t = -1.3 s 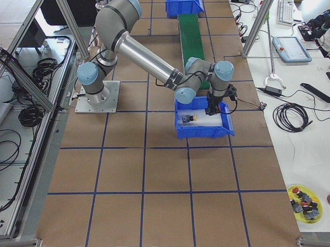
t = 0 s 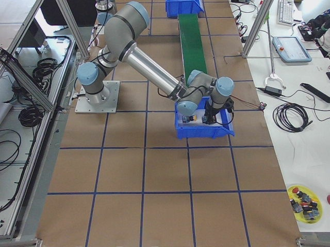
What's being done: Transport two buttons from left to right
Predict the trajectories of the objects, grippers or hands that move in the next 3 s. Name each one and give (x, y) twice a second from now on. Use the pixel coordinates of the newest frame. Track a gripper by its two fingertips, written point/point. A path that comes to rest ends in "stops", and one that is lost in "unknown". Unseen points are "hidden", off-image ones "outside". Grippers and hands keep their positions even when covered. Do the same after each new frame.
robot's right gripper: (206, 117)/(207, 123) (207, 112)/(210, 123) (209, 105)/(213, 117) (210, 87)/(214, 100) (200, 62)/(201, 74) (183, 39)/(184, 50) (175, 30)/(175, 41)

